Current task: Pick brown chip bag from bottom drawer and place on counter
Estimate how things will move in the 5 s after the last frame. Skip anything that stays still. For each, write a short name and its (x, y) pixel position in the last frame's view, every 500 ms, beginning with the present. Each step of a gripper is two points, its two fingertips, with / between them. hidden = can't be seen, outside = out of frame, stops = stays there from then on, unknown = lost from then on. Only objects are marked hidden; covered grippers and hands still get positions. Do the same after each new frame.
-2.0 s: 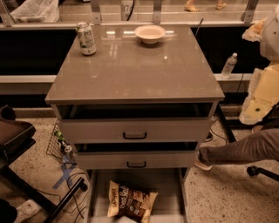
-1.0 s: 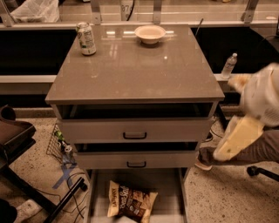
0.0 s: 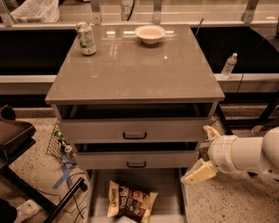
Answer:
robot gripper with yellow fingers: (182, 180)/(204, 127) (179, 179)/(204, 128) (177, 179)/(203, 130) (160, 188)/(185, 145) (155, 195)/(177, 157) (152, 203)/(173, 168) (153, 207)/(174, 172) (143, 207)/(162, 174) (136, 208)/(151, 179) (130, 208)/(140, 186) (123, 209)/(129, 192)

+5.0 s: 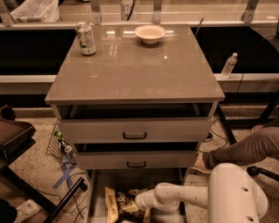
brown chip bag: (128, 206) (128, 206) (128, 206) (126, 205) (126, 204) (130, 200) (133, 196) (134, 180) (137, 160) (130, 139) (126, 123)
robot gripper with yellow fingers: (123, 209)/(129, 192) (124, 207)/(130, 193) (125, 205)/(130, 195) (124, 204)/(129, 194) (124, 203)/(129, 194) (128, 200)/(133, 190) (132, 197)/(137, 186) (135, 180)/(140, 170) (136, 160)/(143, 148) (128, 140)/(135, 125) (123, 125)/(130, 108)

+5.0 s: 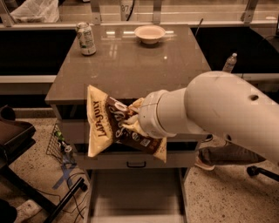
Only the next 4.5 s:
brown chip bag: (126, 123) (127, 121) (139, 99) (154, 73) (162, 54) (168, 43) (166, 42) (163, 49) (159, 57) (157, 61)
robot gripper with yellow fingers: (123, 125)/(130, 108) (123, 122)/(130, 106) (135, 98)/(141, 83) (148, 69)/(154, 56) (157, 51)/(163, 39) (165, 39)/(171, 27) (163, 39)/(169, 27) (160, 47)/(172, 20) (157, 56)/(174, 13) (156, 61)/(176, 8)

